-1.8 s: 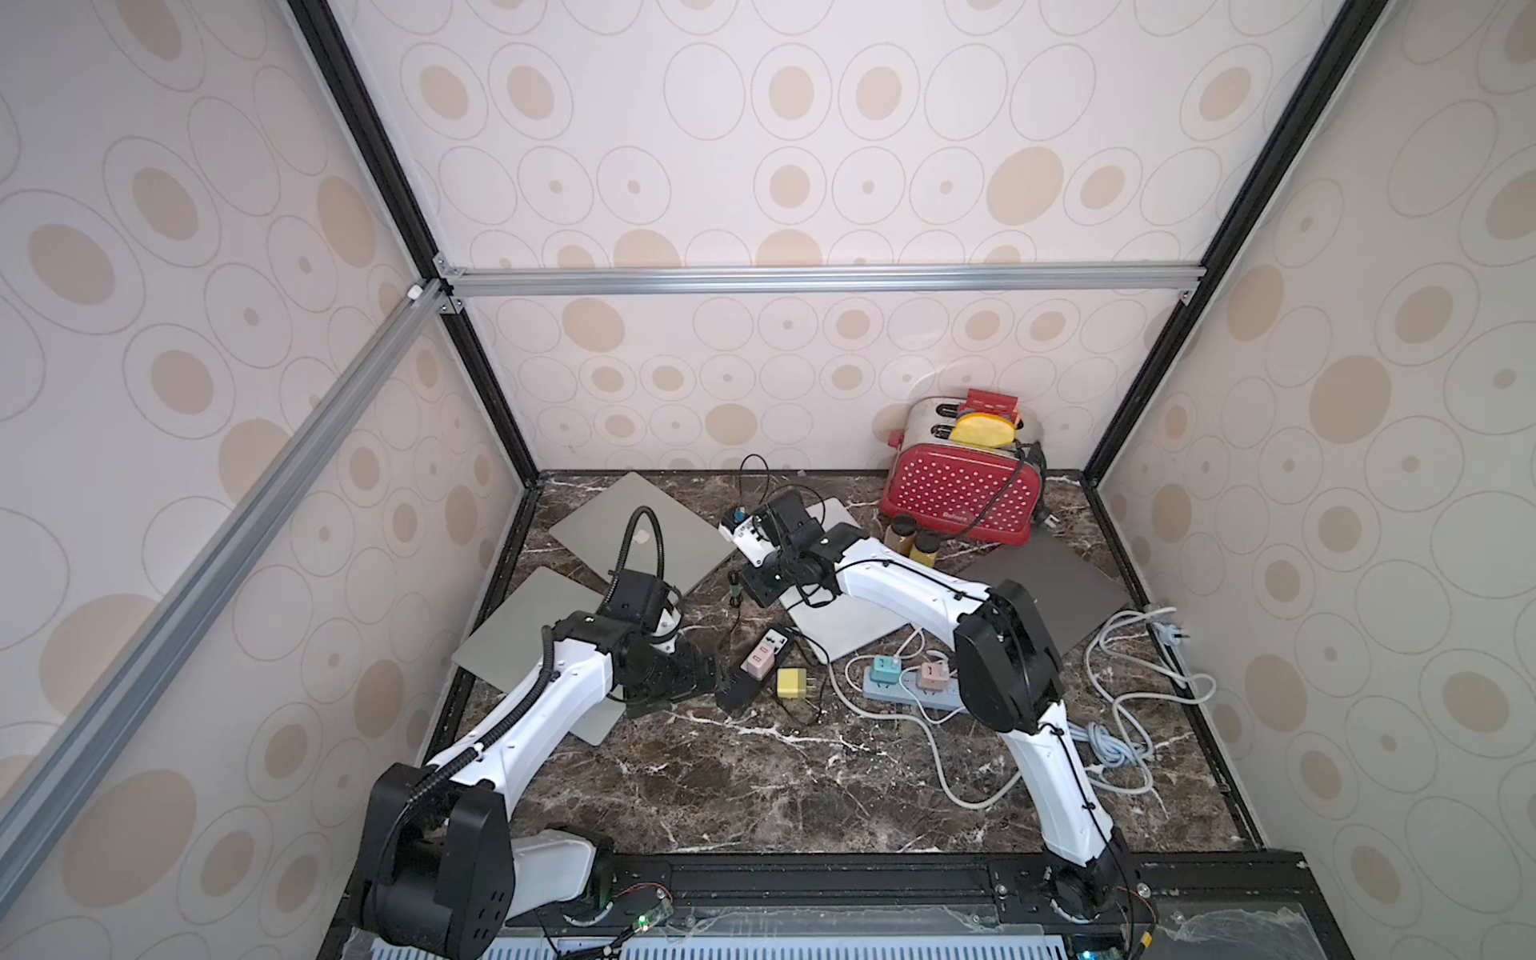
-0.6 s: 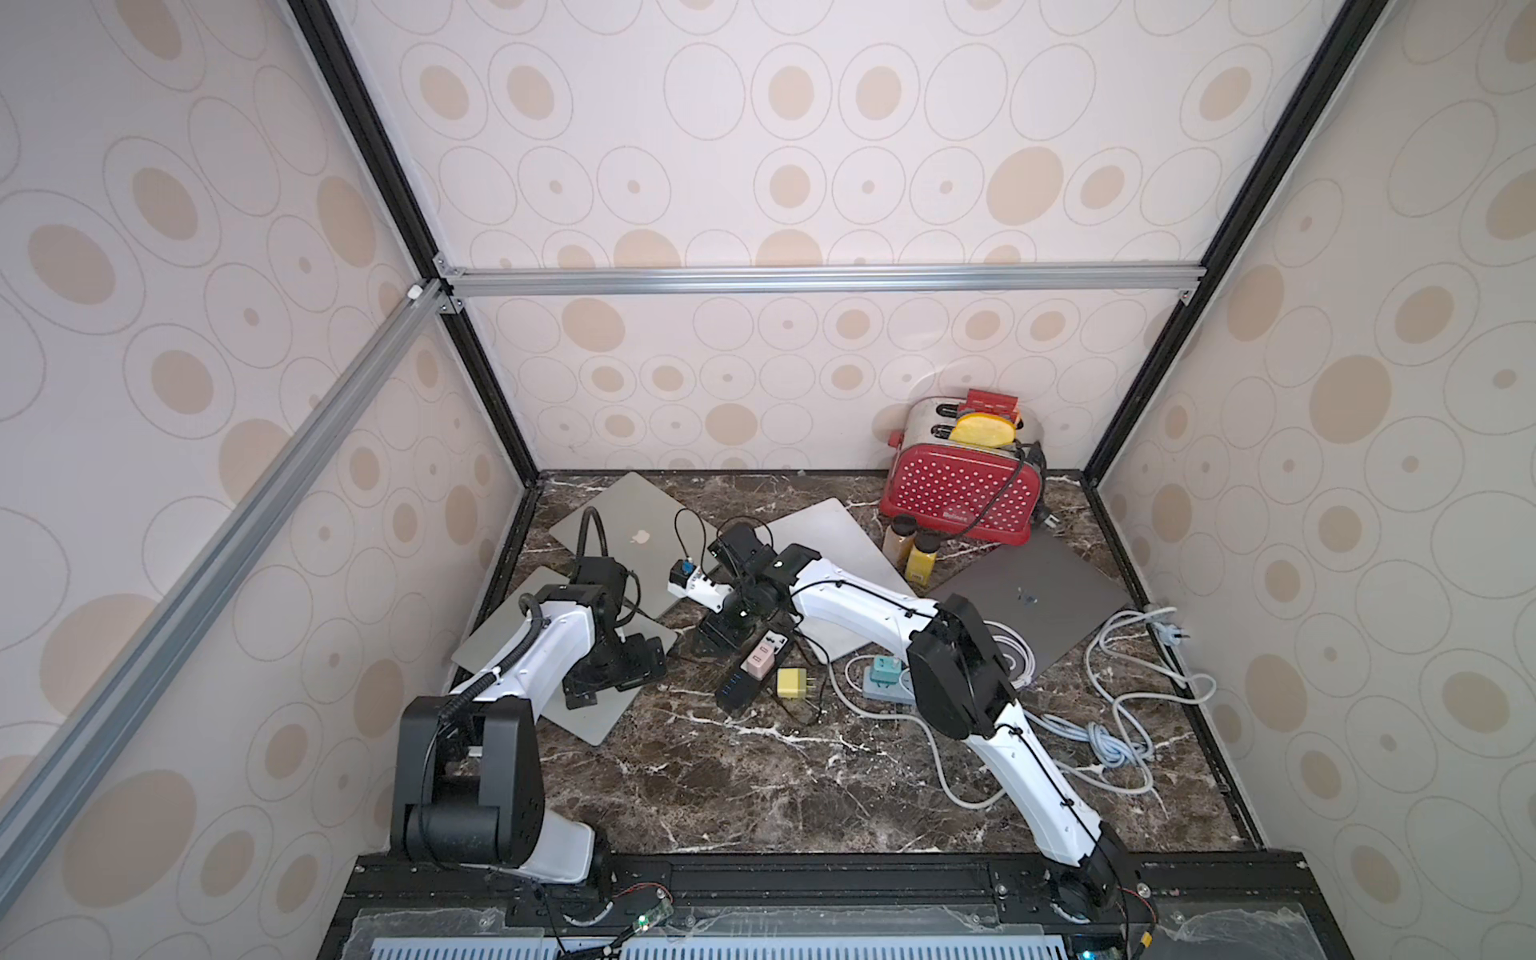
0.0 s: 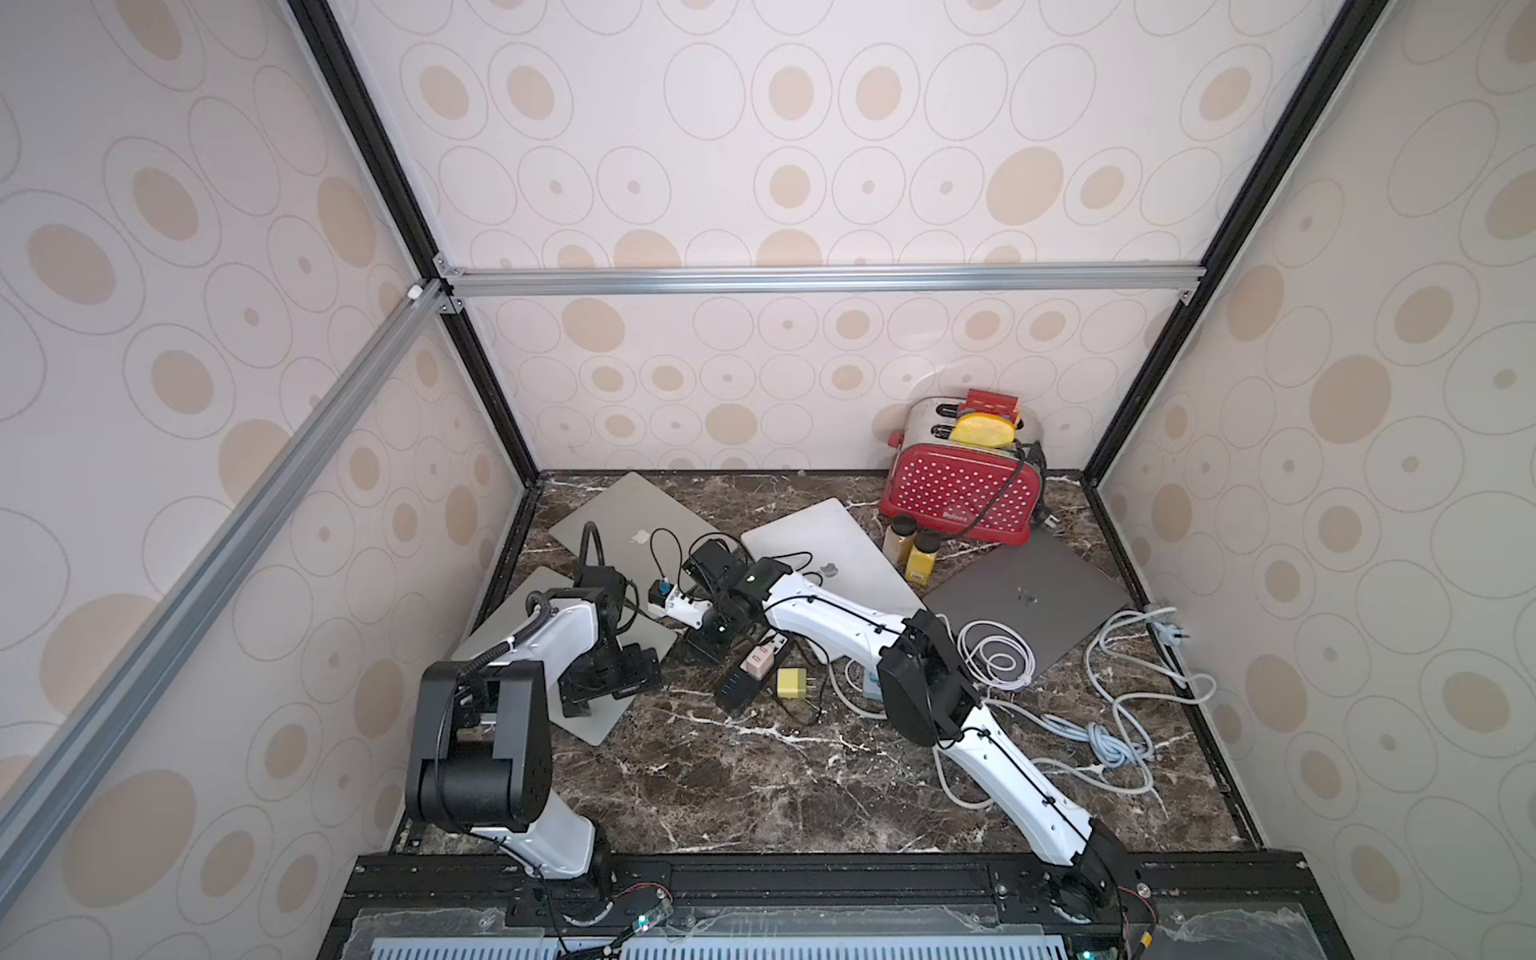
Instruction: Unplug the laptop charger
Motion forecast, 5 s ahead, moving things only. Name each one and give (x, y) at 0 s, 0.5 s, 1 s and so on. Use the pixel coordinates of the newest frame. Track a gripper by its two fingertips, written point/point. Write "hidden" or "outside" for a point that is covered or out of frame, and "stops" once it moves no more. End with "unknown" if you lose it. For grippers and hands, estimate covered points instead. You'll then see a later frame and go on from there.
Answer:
robot's right gripper: (682, 663)/(693, 647) (682, 664)/(686, 658) (696, 668)/(696, 668) (698, 667)/(698, 667) (700, 671)/(700, 671) (703, 670)/(703, 670) (706, 666)/(706, 666) stops

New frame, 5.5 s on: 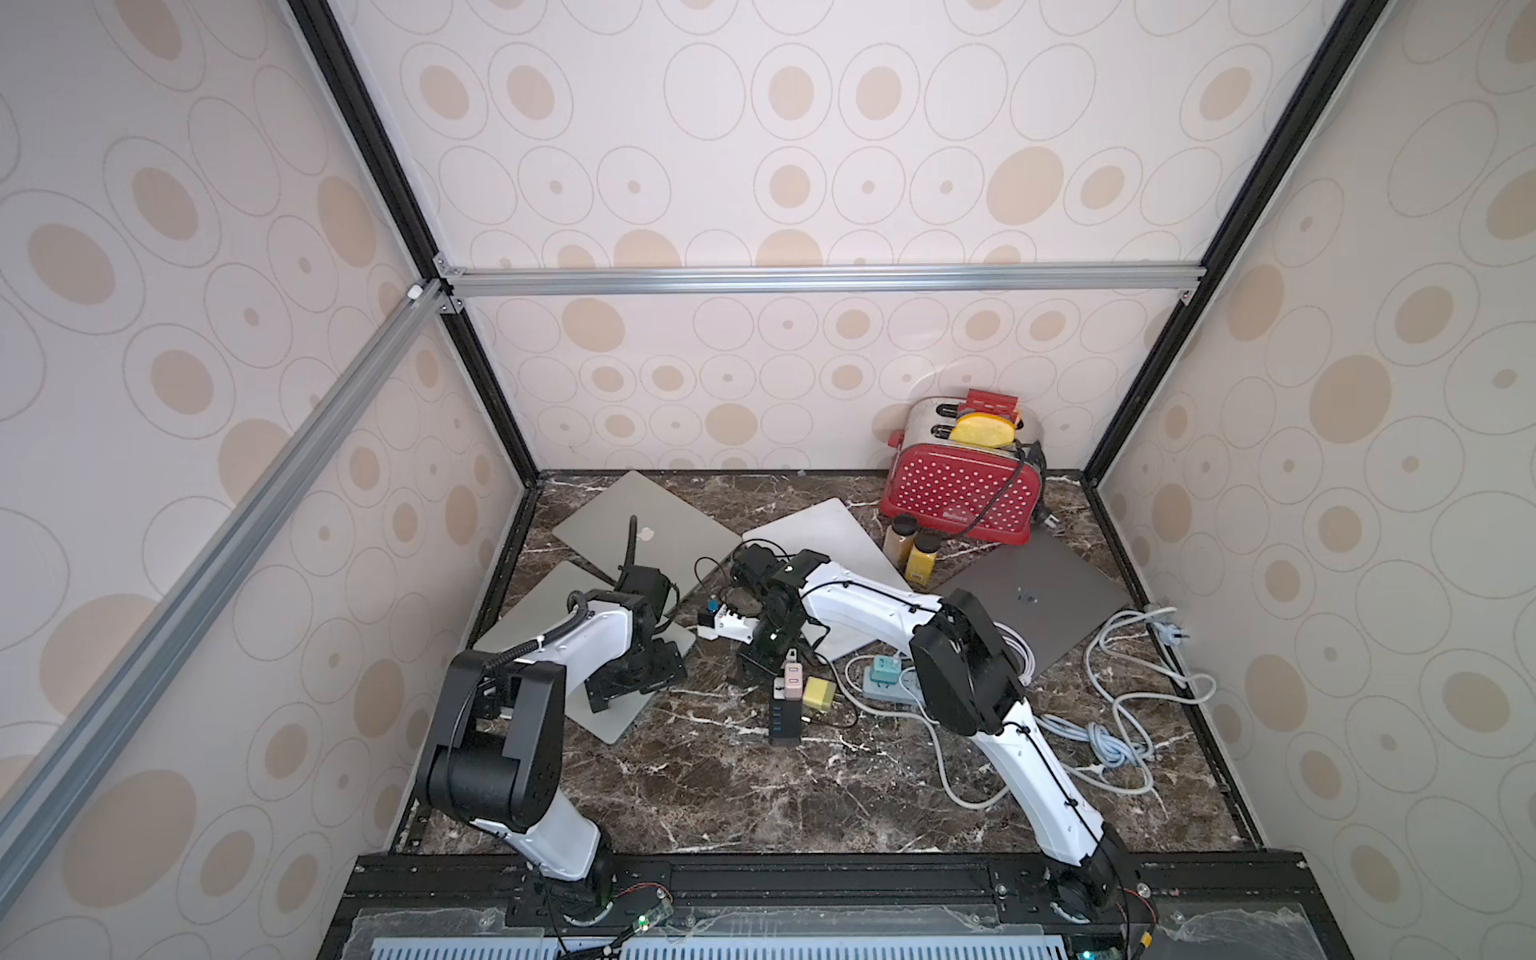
robot's left gripper: (615, 706)/(669, 682) (617, 691)/(671, 665) (660, 673)/(711, 653) (723, 716)/(772, 704) (734, 729)/(782, 722) (742, 722)/(768, 717) (746, 723)/(771, 717) (750, 723)/(771, 718) (750, 724)/(770, 719) (749, 725)/(770, 719) (726, 724)/(748, 717)
robot's right gripper: (744, 685)/(744, 685) (740, 672)/(754, 659) (765, 636)/(784, 620) (785, 675)/(801, 660) (781, 683)/(793, 674) (772, 686)/(791, 672) (779, 705)/(793, 687) (777, 704)/(790, 683) (769, 694)/(779, 674) (769, 672)/(778, 653) (803, 698)/(815, 683)

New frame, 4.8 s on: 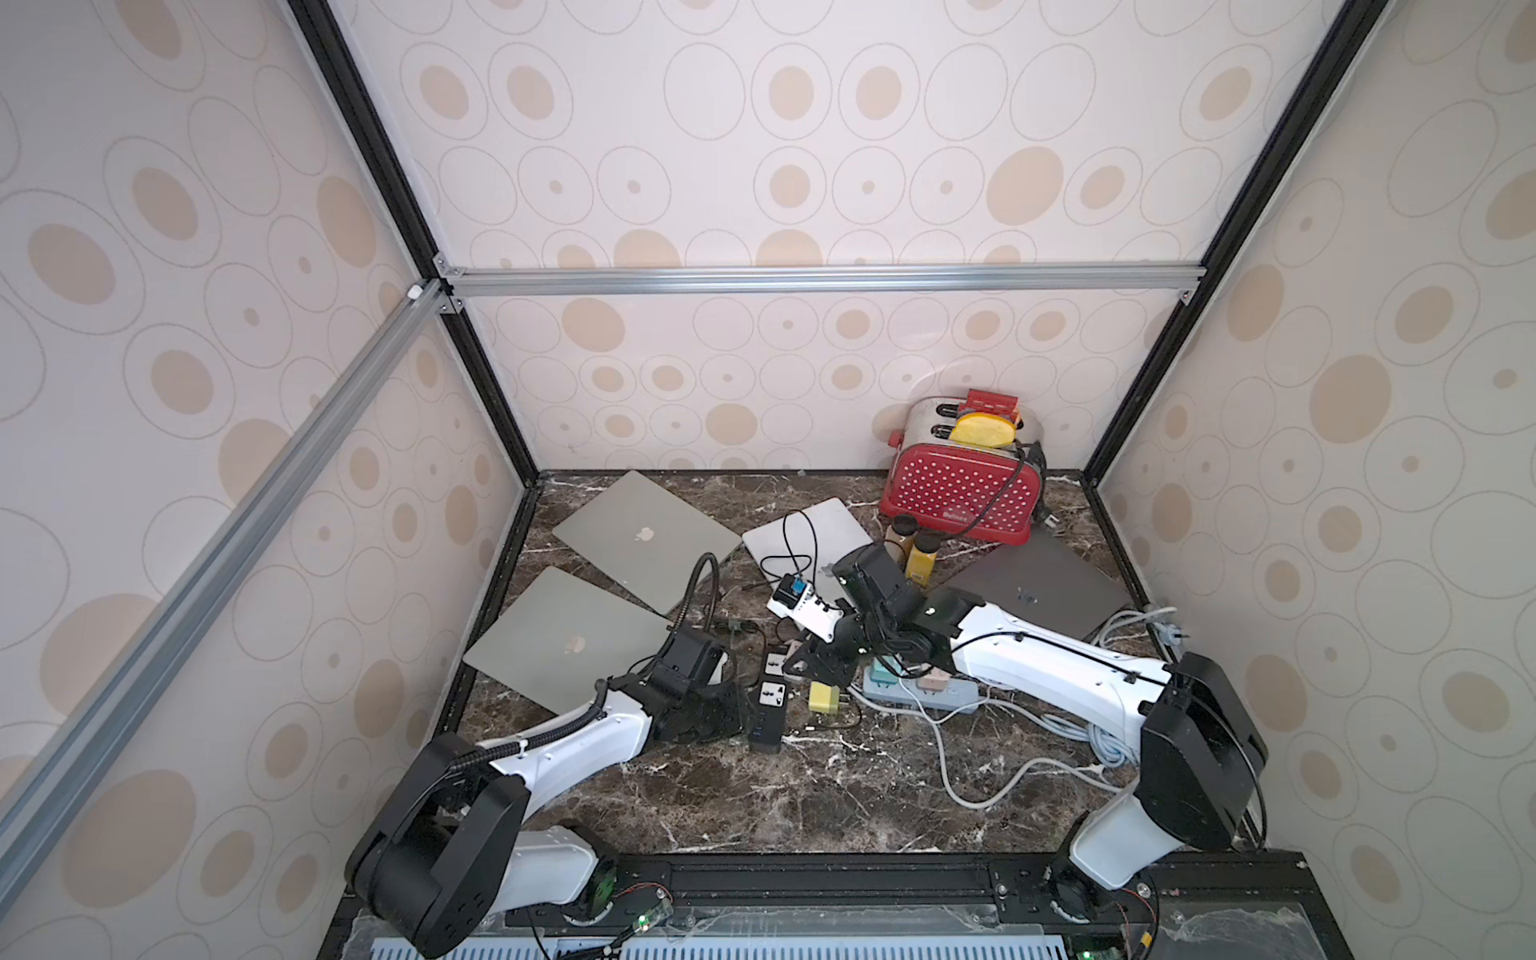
pink charger: (799, 667) (811, 713) (809, 715) (795, 727) stops
robot's left gripper: (737, 722)/(757, 716) (712, 724)/(738, 717) (701, 706)/(740, 696) (696, 697)/(742, 690) (734, 651)/(781, 645) (810, 580)/(851, 576) (817, 604)/(854, 601) (814, 614)/(851, 612) (813, 607)/(859, 617) (827, 597)/(870, 617) (820, 611)/(861, 640)
robot's right gripper: (786, 666)/(797, 649) (806, 723)/(820, 709) (804, 719)/(820, 706) (791, 706)/(815, 684) (896, 602)/(934, 588) (887, 609)/(918, 601) (881, 651)/(908, 648) (880, 666)/(905, 664) (902, 612)/(929, 611) (910, 638)/(930, 635) (912, 638)/(924, 637)

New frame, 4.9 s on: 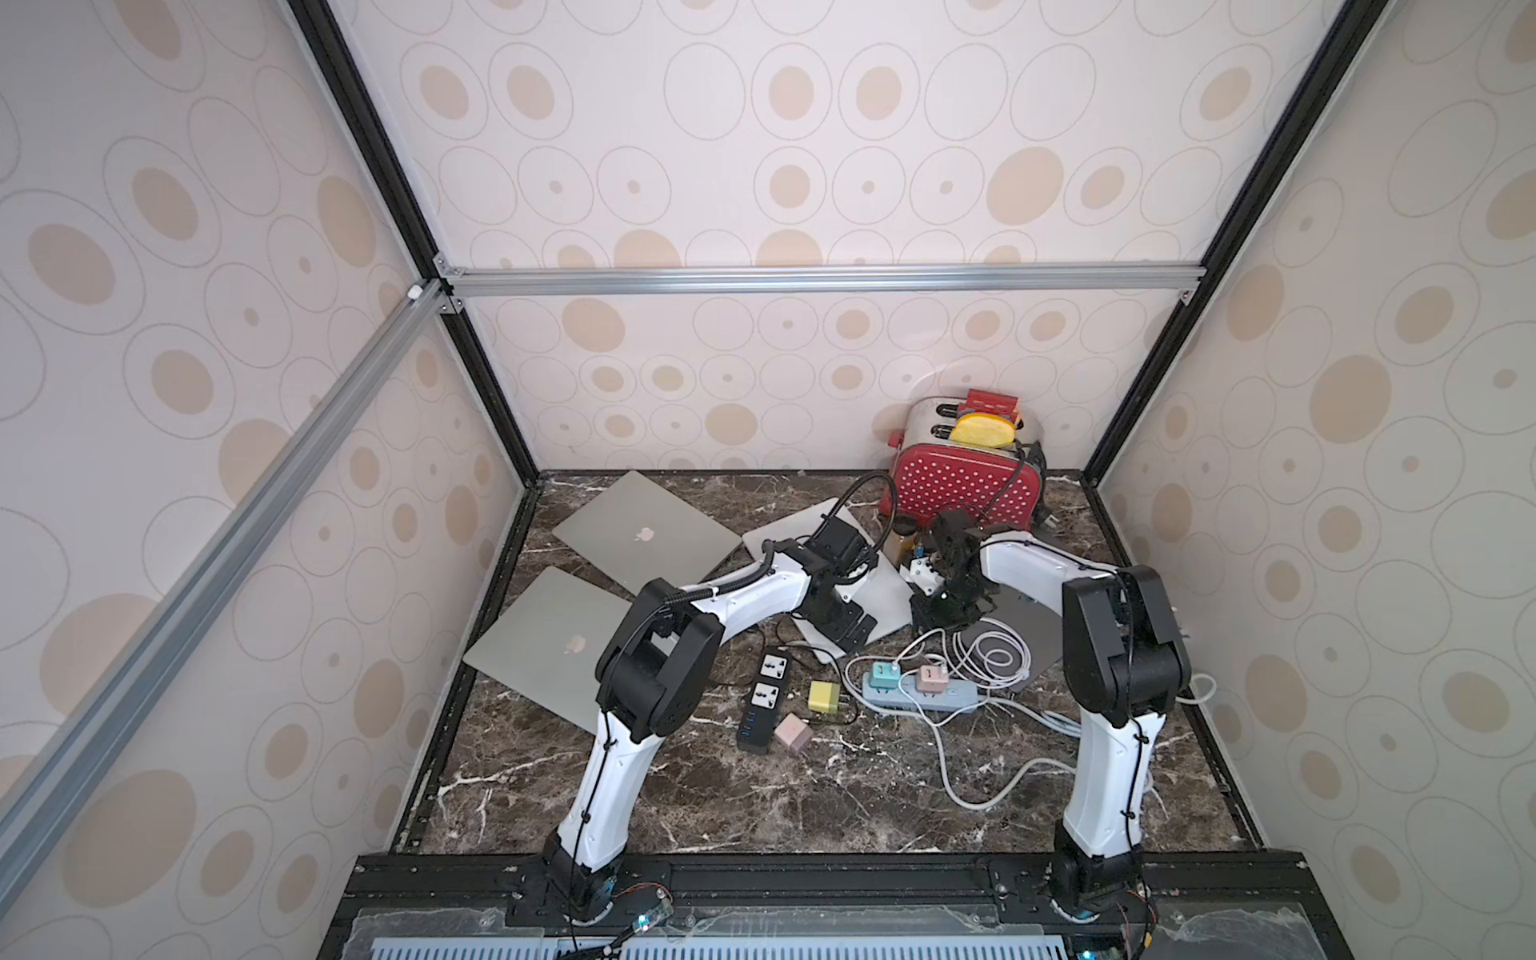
robot's left gripper: (821, 612)/(863, 640) (821, 612)/(861, 645) (818, 612)/(859, 645) (819, 614)/(862, 644) (819, 614)/(864, 643) (815, 624)/(861, 647) (801, 650)/(850, 670) (811, 651)/(860, 666) (813, 661)/(862, 673) (812, 656)/(861, 668) (820, 653)/(867, 658)
robot's right gripper: (913, 639)/(926, 638) (914, 636)/(919, 636) (916, 636)/(919, 636) (917, 648)/(918, 648) (911, 658)/(926, 656) (903, 613)/(935, 607) (923, 628)/(960, 621) (886, 658)/(916, 650) (866, 670)/(905, 660) stops

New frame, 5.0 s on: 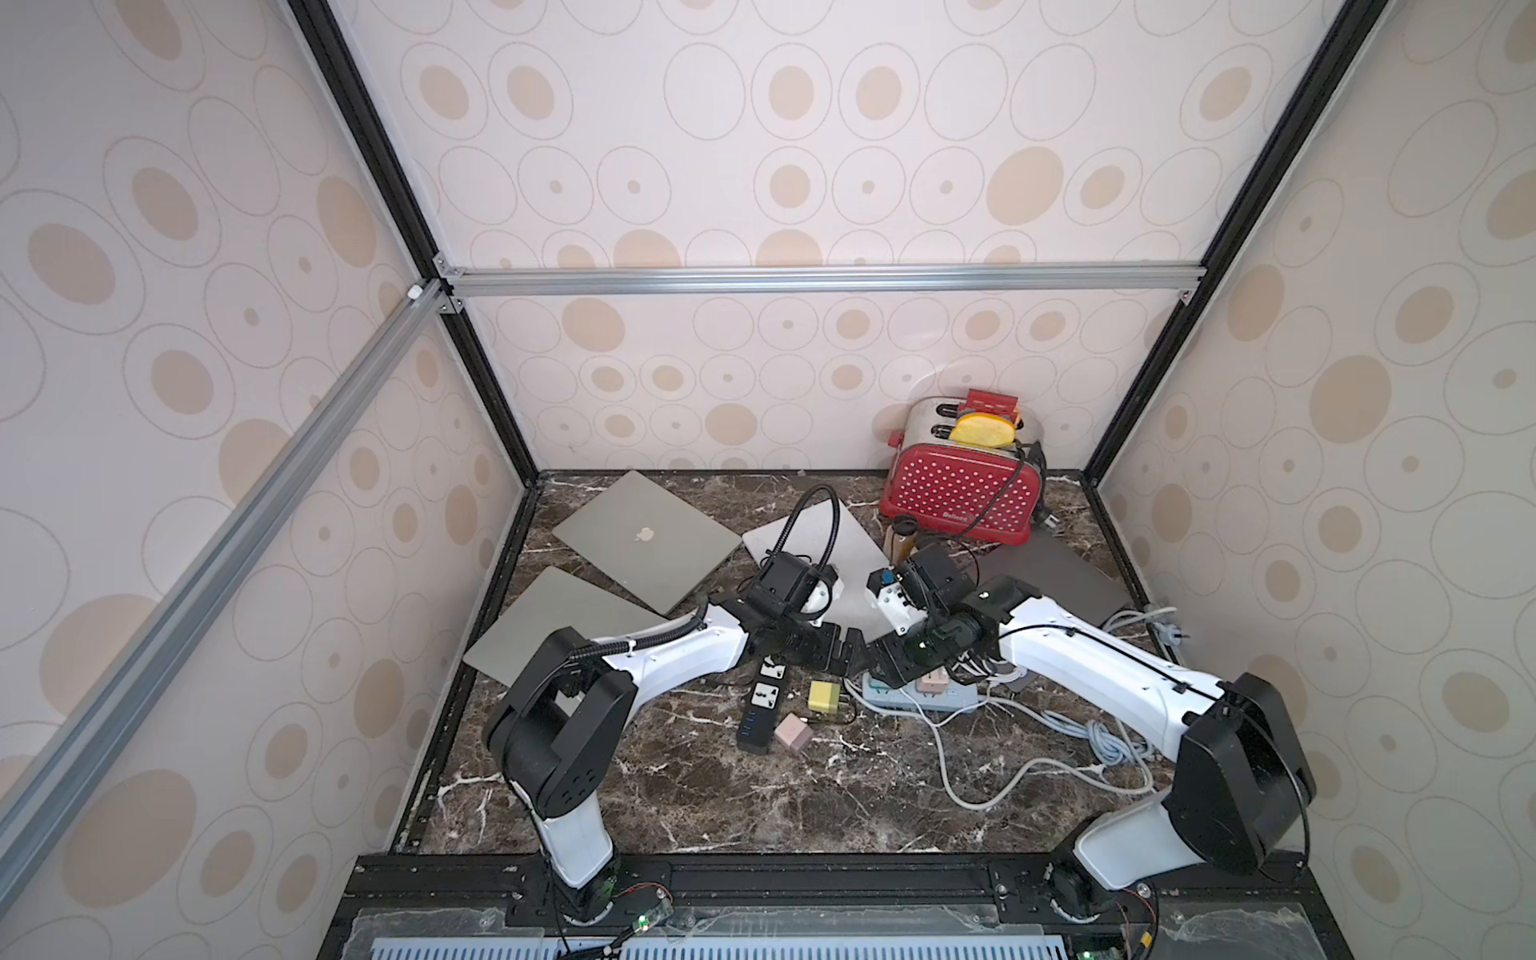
robot's left gripper: (820, 653)/(868, 658) (825, 660)/(870, 662) (831, 663)/(876, 665) (837, 667)/(881, 669) (844, 673)/(886, 676) (845, 673)/(887, 675) (843, 673)/(889, 679) (828, 674)/(876, 685) (819, 687)/(868, 696) (825, 674)/(874, 680) (824, 674)/(874, 683)
robot's right gripper: (871, 671)/(899, 662) (887, 665)/(893, 664) (890, 660)/(892, 660) (893, 664)/(895, 664) (898, 671)/(899, 670) (892, 641)/(894, 641) (913, 641)/(919, 639) (895, 644)/(929, 636) (881, 666)/(914, 659) (883, 689)/(908, 681) (882, 687)/(901, 677)

